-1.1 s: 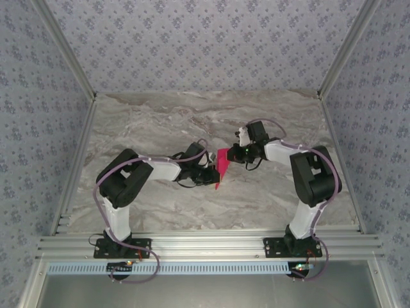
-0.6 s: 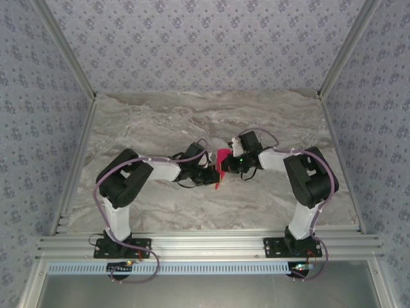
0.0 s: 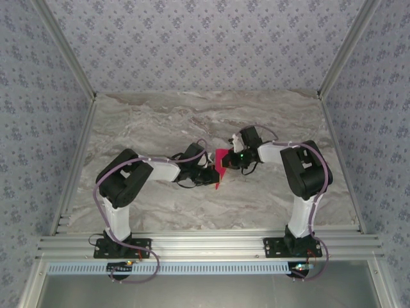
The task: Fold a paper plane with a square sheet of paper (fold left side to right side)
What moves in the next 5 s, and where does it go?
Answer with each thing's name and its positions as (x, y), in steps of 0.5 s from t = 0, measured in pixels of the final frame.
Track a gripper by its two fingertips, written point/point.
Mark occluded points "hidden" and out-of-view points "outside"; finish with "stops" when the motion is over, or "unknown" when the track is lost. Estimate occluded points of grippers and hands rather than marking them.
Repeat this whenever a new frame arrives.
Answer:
robot's left gripper: (219, 182)/(219, 182) (219, 182)/(219, 182) (219, 181)/(219, 181) (221, 177)/(223, 176) (222, 183)/(224, 183) (218, 188)/(220, 188) (206, 177)/(211, 176) (194, 173)/(203, 172) (189, 172)/(199, 172) (181, 168)/(193, 167) (175, 168)/(191, 167)
robot's right gripper: (221, 165)/(222, 165) (225, 155)/(226, 155) (227, 151)/(227, 151) (227, 150)/(228, 150) (227, 149)/(228, 149) (227, 149)/(228, 149) (234, 134)/(243, 136) (219, 157)/(234, 158) (224, 162)/(224, 162) (228, 172)/(231, 173) (224, 171)/(237, 169)

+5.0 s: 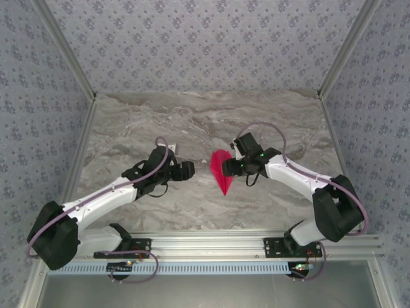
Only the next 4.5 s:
red folded paper: (222, 170) (222, 171) (223, 155) (225, 138) (226, 133) (225, 135) stops
robot's left gripper: (175, 168)/(191, 167) (173, 168)/(190, 167) (172, 169)/(188, 167) (170, 169)/(188, 168) (171, 171)/(191, 172) (169, 170)/(189, 170) (144, 152)/(164, 146) (118, 149)/(141, 145) (117, 152)/(139, 150) (116, 149)/(137, 147)
robot's right gripper: (225, 170)/(238, 169) (217, 182)/(231, 178) (222, 180)/(228, 178) (224, 154)/(225, 154) (226, 142)/(227, 142) (224, 145)/(230, 145) (234, 134)/(254, 133) (281, 155)/(304, 160) (278, 149)/(300, 152) (272, 148)/(294, 149)

